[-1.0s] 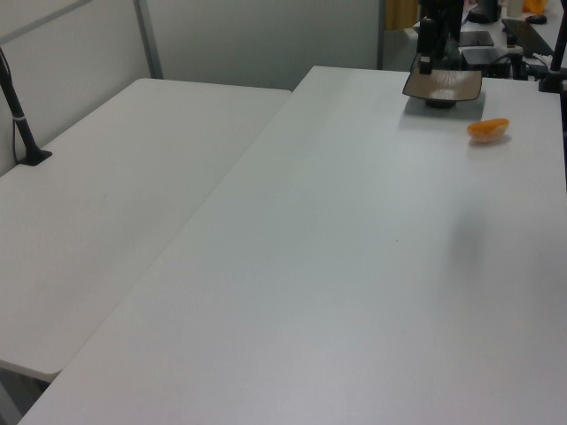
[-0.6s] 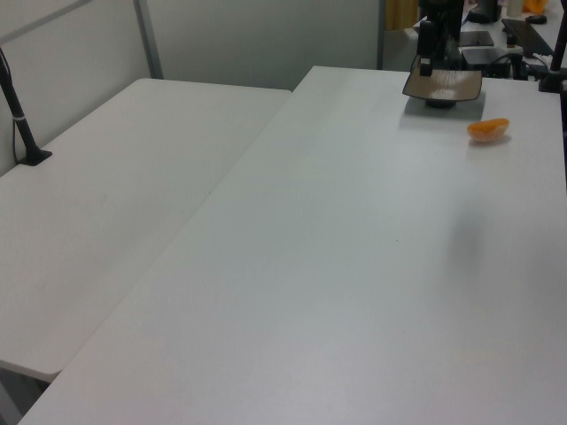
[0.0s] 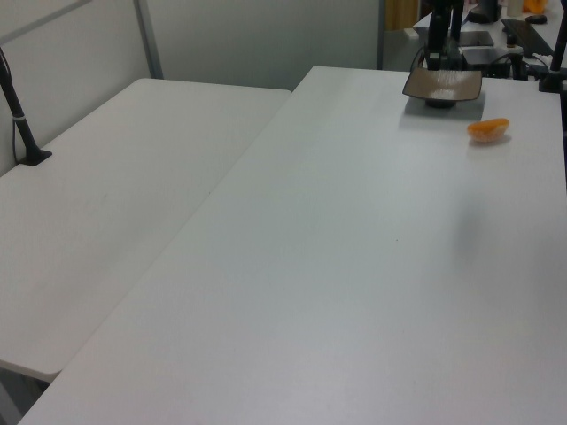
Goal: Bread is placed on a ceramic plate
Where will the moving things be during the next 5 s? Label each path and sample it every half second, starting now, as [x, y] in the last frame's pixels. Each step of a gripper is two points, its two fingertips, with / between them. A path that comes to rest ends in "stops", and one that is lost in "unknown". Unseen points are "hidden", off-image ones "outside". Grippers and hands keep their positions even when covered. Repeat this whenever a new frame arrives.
orange bread roll: [488, 130] [488, 130] [488, 130] [488, 130] [488, 130] [488, 130] [488, 129] [477, 114] [452, 88] [442, 76] [450, 74]
gripper: [438, 55]/[434, 70] [450, 65]/[457, 82] [470, 67]/[484, 83] [471, 87]/[488, 103] [476, 108]/[493, 123] [479, 119]/[496, 134] [483, 128]/[490, 133] [474, 112]/[478, 116] [443, 79]/[444, 83] [439, 74]/[438, 78] [453, 65]/[450, 75]

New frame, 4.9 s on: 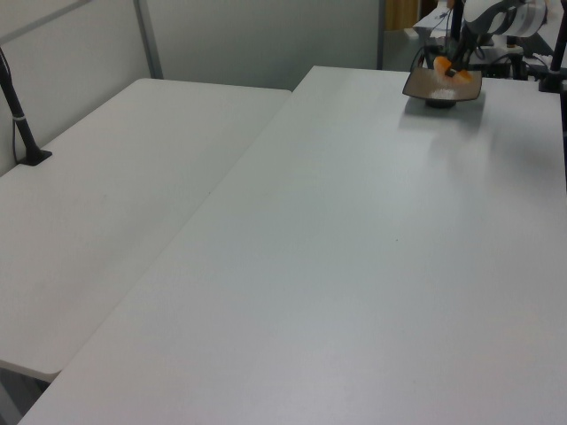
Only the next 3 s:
orange bread roll: [452, 73] [441, 83] [439, 86] stops
gripper: [451, 68]/[449, 75] [453, 57]/[447, 78] [448, 59]/[442, 76] [468, 49]/[463, 57] [468, 29]/[457, 37] [446, 44]/[432, 56] [434, 55]/[421, 69]

